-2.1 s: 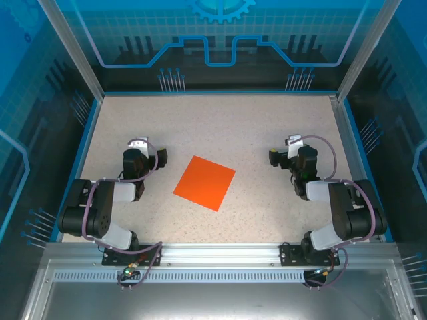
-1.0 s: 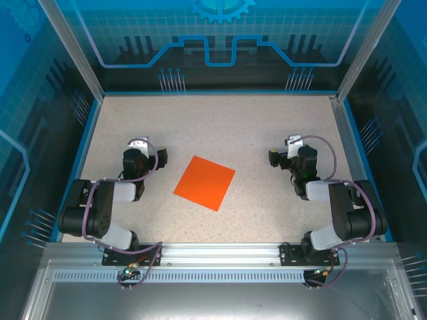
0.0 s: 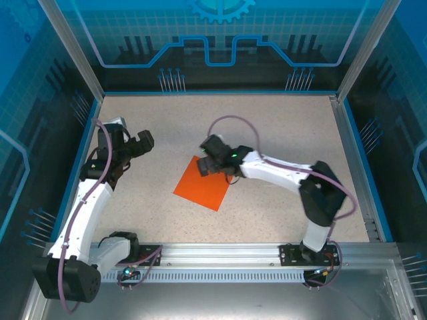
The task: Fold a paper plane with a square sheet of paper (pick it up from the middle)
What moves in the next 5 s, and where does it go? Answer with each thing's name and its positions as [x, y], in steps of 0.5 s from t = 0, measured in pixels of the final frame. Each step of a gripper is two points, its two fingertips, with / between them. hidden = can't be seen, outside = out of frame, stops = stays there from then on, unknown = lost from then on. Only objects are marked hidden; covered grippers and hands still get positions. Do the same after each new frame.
orange square paper sheet: [205, 183] [211, 182] [217, 182] [222, 183] [225, 185] [237, 194] stops
robot's left gripper: [122, 145]/[146, 136] [124, 150]/[148, 141] [125, 152]/[148, 143] [126, 153]/[149, 144] [128, 154]/[150, 145] [129, 155]/[152, 145] [130, 156]/[152, 146] stops
robot's right gripper: [205, 165]/[228, 158] [182, 188]/[200, 176] [198, 199]/[214, 184] [213, 198]/[232, 186] [203, 178]/[224, 172] [222, 190]/[244, 185] [225, 191]/[248, 188] [224, 197]/[247, 194] [226, 197]/[245, 194] [225, 194]/[248, 191] [227, 195]/[250, 192]

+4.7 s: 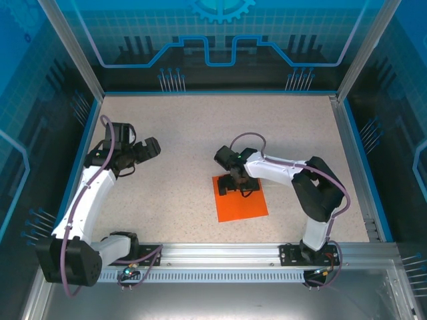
orange square paper sheet: [240, 196] [239, 195] [238, 195] [217, 184] [218, 186] [222, 188] stops
robot's left gripper: [132, 157]/[154, 147] [132, 157]/[154, 148] [140, 161]/[161, 151] [163, 171]/[182, 162] [179, 177]/[197, 168] [183, 184]/[200, 176] [192, 179]/[202, 174] [202, 180]/[208, 176] [204, 181]/[209, 178] [209, 182]/[211, 180] [213, 184]/[213, 184]
robot's right gripper: [226, 192]/[249, 189] [228, 195]/[248, 192] [235, 193]/[239, 192] [214, 179]/[217, 180] [219, 184]/[228, 185] [224, 185]/[234, 186] stops

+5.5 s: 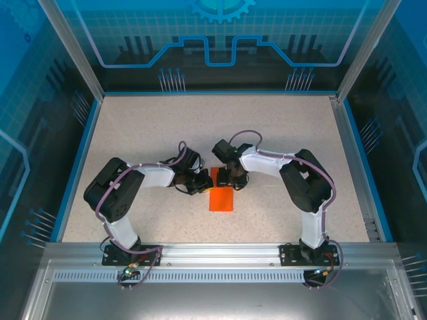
robot's right gripper: [223, 187]/[235, 188] [228, 181]/[239, 182] [220, 183]/[221, 183] [221, 188]/[222, 188] [232, 190]/[233, 190] [227, 179]/[228, 179] [222, 184]/[222, 184] [241, 181]/[242, 181] [223, 178]/[224, 178] [234, 171]/[234, 171] [227, 171]/[227, 172]

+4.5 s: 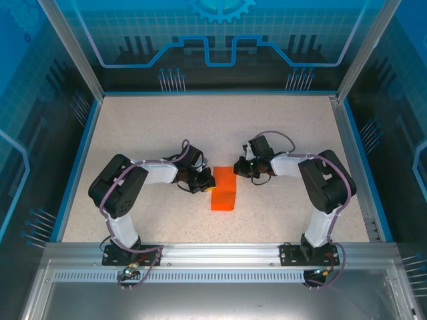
robot's left gripper: [213, 190]/[213, 190] [213, 190]/[213, 190] [213, 190]/[213, 190] [213, 190]/[213, 190] [213, 190]/[213, 190] [213, 190]/[213, 190] [213, 190]/[213, 190] [214, 188]/[214, 188] [207, 183]/[211, 182] [188, 183]/[193, 180] [191, 189]/[197, 186]
robot's right gripper: [234, 171]/[235, 171] [227, 172]/[227, 172] [236, 167]/[237, 167] [229, 184]/[229, 184] [228, 197]/[229, 197] [233, 204]/[233, 204] [237, 212]/[238, 212] [231, 208]/[232, 208] [229, 209]/[229, 209] [210, 191]/[211, 191] [219, 183]/[220, 183]

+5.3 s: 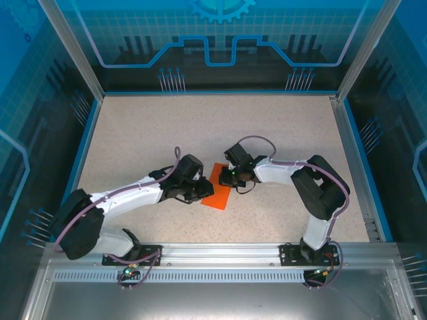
robot's left gripper: [209, 194]/[212, 193] [227, 196]/[227, 196] [226, 198]/[226, 198] [227, 197]/[227, 197] [225, 199]/[225, 199] [225, 200]/[225, 200] [225, 199]/[225, 199] [225, 199]/[225, 199] [224, 199]/[224, 199] [225, 195]/[225, 195] [232, 187]/[232, 187]
robot's right gripper: [221, 182]/[222, 183] [228, 182]/[228, 182] [227, 187]/[227, 187] [226, 187]/[226, 187] [227, 187]/[227, 187] [230, 181]/[230, 181] [232, 173]/[232, 173] [236, 162]/[236, 162] [233, 166]/[233, 166] [230, 174]/[230, 174] [230, 174]/[230, 174]

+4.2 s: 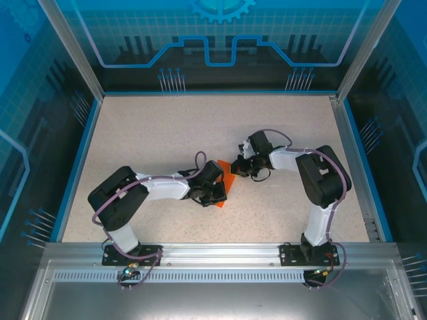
robot's left gripper: [224, 200]/[224, 200] [229, 187]/[229, 187] [232, 186]/[232, 186] [231, 188]/[231, 188] [225, 197]/[225, 197] [224, 205]/[224, 205] [221, 209]/[222, 209] [185, 190]/[197, 184] [169, 197]/[186, 186] [171, 199]/[189, 188] [190, 200]/[206, 190]
robot's right gripper: [230, 173]/[230, 173] [230, 174]/[230, 174] [230, 174]/[230, 174] [230, 174]/[230, 174] [230, 174]/[230, 174] [230, 174]/[230, 174] [229, 173]/[229, 173] [214, 175]/[218, 175] [206, 189]/[209, 188] [213, 190]/[218, 188] [219, 180]/[224, 180]

